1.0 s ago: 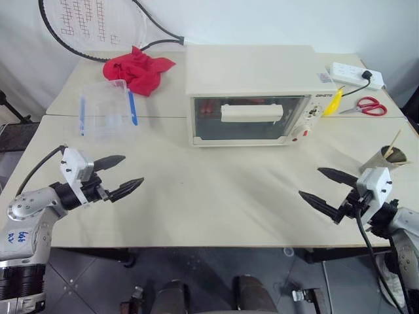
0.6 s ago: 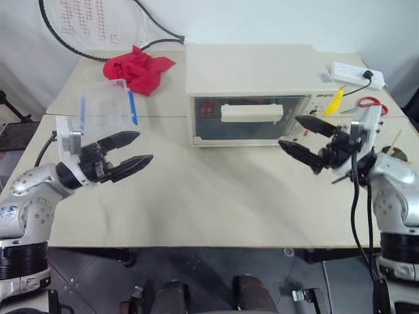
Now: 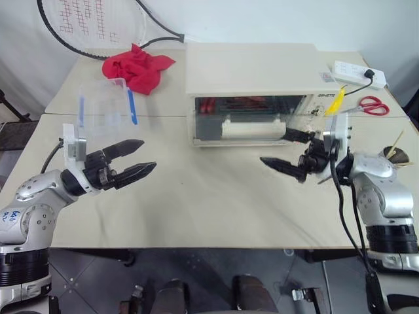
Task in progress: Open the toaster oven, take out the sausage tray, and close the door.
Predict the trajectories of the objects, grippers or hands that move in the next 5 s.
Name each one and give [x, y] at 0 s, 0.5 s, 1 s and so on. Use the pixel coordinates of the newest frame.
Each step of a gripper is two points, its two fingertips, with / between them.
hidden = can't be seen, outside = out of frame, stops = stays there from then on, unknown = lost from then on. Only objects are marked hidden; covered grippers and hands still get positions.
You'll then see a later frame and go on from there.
glass toaster oven door: [248, 128] [250, 137] [255, 150] [249, 160] [244, 164] [240, 168] [237, 168] [235, 168] [235, 166] [238, 166] [239, 166]
metal baking tray: [238, 105] [238, 105] [246, 106] [243, 106] [238, 106] [234, 105] [231, 105] [229, 106] [230, 115] [235, 135] [236, 155]
red sausage: [204, 101] [204, 101] [213, 101] [210, 101] [204, 101] [200, 101] [196, 101] [195, 103] [197, 113] [200, 132] [198, 154]
red sausage: [211, 101] [211, 101] [221, 101] [217, 101] [211, 101] [206, 101] [203, 101] [202, 103] [205, 113] [208, 132] [206, 153]
red sausage: [251, 96] [251, 96] [260, 98] [256, 98] [250, 97] [245, 97] [243, 97] [241, 99] [243, 110] [248, 128] [245, 144]
left gripper: [144, 141]/[156, 164] [186, 112]/[191, 119] [218, 136]/[219, 139] [198, 146]/[204, 156] [174, 147]/[186, 166] [156, 150]/[172, 177] [174, 124]/[188, 152] [184, 103]/[197, 129] [185, 106]/[197, 131] [179, 115]/[191, 136] [173, 132]/[182, 146]
right gripper: [276, 131]/[260, 158] [270, 145]/[257, 180] [289, 168]/[275, 198] [288, 154]/[276, 174] [262, 124]/[257, 136] [237, 104]/[239, 109] [233, 108]/[235, 113] [231, 114]/[233, 118] [232, 128]/[234, 133] [238, 148]/[240, 155] [238, 167]/[241, 175]

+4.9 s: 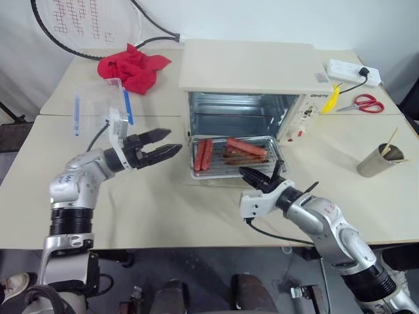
glass toaster oven door: [238, 166] [241, 166] [242, 166] [241, 166] [240, 166] [240, 166] [240, 167] [238, 158] [250, 119] stops
metal baking tray: [238, 156] [229, 150] [228, 148] [225, 152] [221, 155] [179, 167] [128, 176] [111, 165] [125, 168] [185, 180] [242, 186]
red sausage: [200, 155] [189, 151] [189, 150] [196, 154] [202, 158] [164, 176] [117, 191] [104, 181] [116, 183] [162, 188] [219, 186]
red sausage: [208, 154] [198, 149] [198, 148] [204, 152] [211, 156] [171, 170] [122, 180] [109, 170] [122, 173] [172, 183] [230, 185]
red sausage: [247, 147] [239, 136] [238, 133] [235, 136] [232, 138] [186, 148] [131, 154] [112, 144] [126, 147] [196, 163] [257, 178]
left gripper: [172, 131]/[183, 146] [181, 139]/[180, 146] [181, 145]/[179, 148] [189, 148]/[187, 153] [198, 152]/[195, 157] [157, 171]/[157, 176] [108, 187]/[110, 192] [94, 179]/[98, 184] [107, 181]/[109, 186] [158, 179]/[156, 184] [219, 176]/[216, 180]
right gripper: [239, 168]/[242, 176] [233, 162]/[237, 170] [233, 160]/[238, 168] [231, 162]/[234, 169] [228, 164]/[230, 170] [256, 169]/[259, 182] [288, 180]/[289, 185] [280, 169]/[281, 173] [297, 114]/[294, 118] [329, 177]/[310, 209] [359, 206]/[334, 236]

